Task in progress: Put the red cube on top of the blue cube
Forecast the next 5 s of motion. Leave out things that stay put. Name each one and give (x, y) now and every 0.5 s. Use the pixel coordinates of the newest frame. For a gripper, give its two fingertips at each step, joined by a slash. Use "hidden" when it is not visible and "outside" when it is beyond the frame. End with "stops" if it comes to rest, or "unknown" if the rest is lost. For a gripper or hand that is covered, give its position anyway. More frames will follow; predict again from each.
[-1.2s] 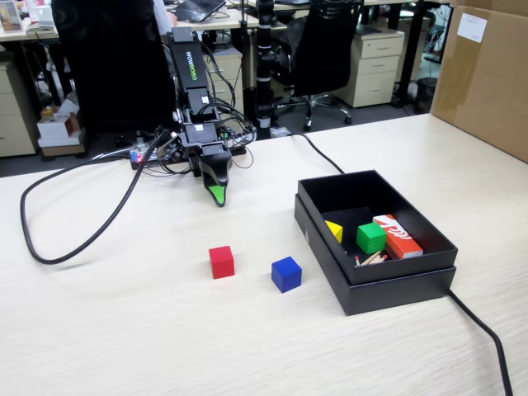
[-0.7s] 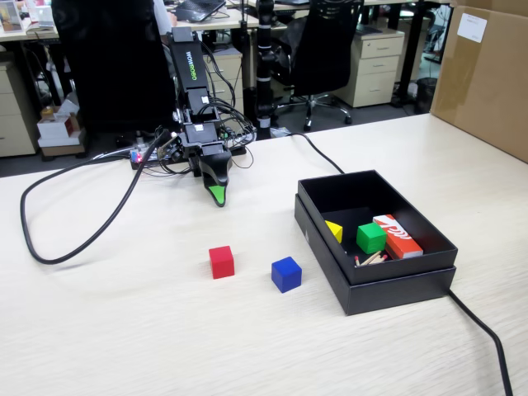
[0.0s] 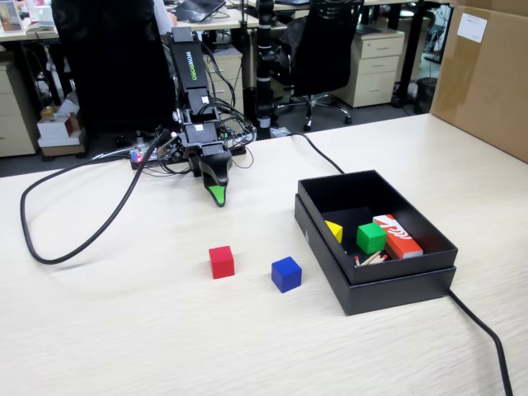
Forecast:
black gripper with green pads: (221, 205)/(224, 185) (221, 205)/(224, 185) (221, 205)/(224, 185) (218, 185)/(223, 172) (214, 184)/(223, 174) (202, 230)/(212, 236) (210, 244)/(223, 254) (211, 251)/(223, 264) (211, 256)/(222, 272) (211, 261)/(220, 279) (211, 261)/(215, 275)

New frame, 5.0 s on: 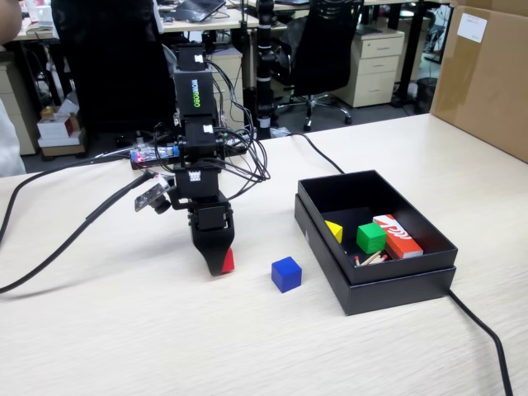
red cube: (221, 258) (232, 219) (280, 206) (281, 222) (282, 238) (283, 250) (285, 256) stops
black gripper with green pads: (211, 261)/(215, 275) (221, 227)/(226, 235) (266, 218)/(276, 223) (267, 232)/(277, 238) (268, 246)/(277, 254) (270, 255)/(279, 264) (271, 257)/(283, 265) (271, 257)/(289, 265) (262, 208)/(281, 204) (247, 208)/(259, 200) (231, 208)/(237, 196)

